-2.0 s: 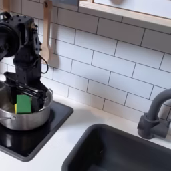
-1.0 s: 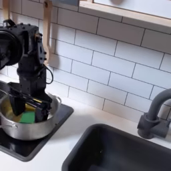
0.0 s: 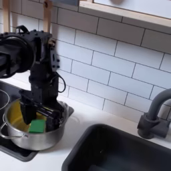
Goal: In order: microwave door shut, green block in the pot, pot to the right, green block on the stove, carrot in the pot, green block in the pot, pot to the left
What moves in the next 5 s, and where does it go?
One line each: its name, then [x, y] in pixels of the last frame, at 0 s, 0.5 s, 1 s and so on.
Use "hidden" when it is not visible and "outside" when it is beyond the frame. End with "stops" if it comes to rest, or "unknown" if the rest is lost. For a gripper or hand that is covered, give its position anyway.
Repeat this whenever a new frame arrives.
steel pot: [36, 123] [43, 127] [48, 129] [49, 130] [48, 129] stops
green block: [37, 129] [44, 133] [49, 137] [46, 138] [44, 135] [47, 120] [43, 102] [27, 90] [9, 86] [1, 90] [0, 96]
yellow block: [41, 116] [48, 120] [53, 122] [53, 123] [51, 123] stops
gripper: [41, 122] [49, 127] [53, 130] [50, 129] [49, 127] [53, 107] [47, 88] [32, 76] [14, 72] [3, 76] outside

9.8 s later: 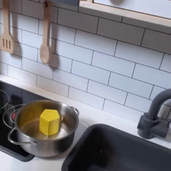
gripper: outside outside outside outside outside outside outside outside outside outside [10, 78]

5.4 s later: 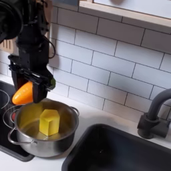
steel pot: [47, 128] [47, 128] [47, 128] [47, 128] [47, 128] [47, 128] [46, 128] [45, 128] [42, 128] [36, 127] [31, 126]
yellow block: [50, 122] [50, 122] [50, 122] [50, 122] [49, 122] [49, 121] [49, 121] [48, 121] [45, 121] [41, 120] [37, 120]
toy carrot: [33, 91] [38, 101] [42, 110] [47, 120] [49, 128] [51, 134] [51, 134] [50, 133] [47, 132] [41, 133] [34, 132]
gripper: [30, 88] [43, 100] [46, 115] [45, 120] [46, 119] [47, 112] [36, 109] [30, 117] [28, 115] [23, 108] [17, 104]

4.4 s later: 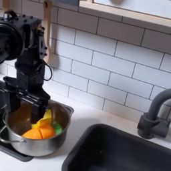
steel pot: [37, 127] [32, 127] stops
yellow block: [41, 121] [37, 120] [37, 120] [37, 120] [37, 120] [37, 120] [37, 120] [37, 120] stops
toy carrot: [42, 133] [35, 132] stops
gripper: [24, 110] [20, 106] [7, 95] outside outside outside outside outside outside outside outside

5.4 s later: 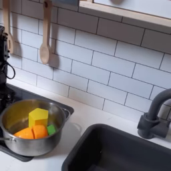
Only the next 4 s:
green block: hidden hidden [3, 92] [7, 98] [14, 108] [15, 118] [20, 125] stops
toy carrot: [36, 133] [36, 133] [36, 133] [36, 133] [36, 133] [36, 133] [39, 134] stops
gripper: outside outside outside [16, 89] [18, 102] [16, 112] [16, 114] [16, 110] [17, 108]

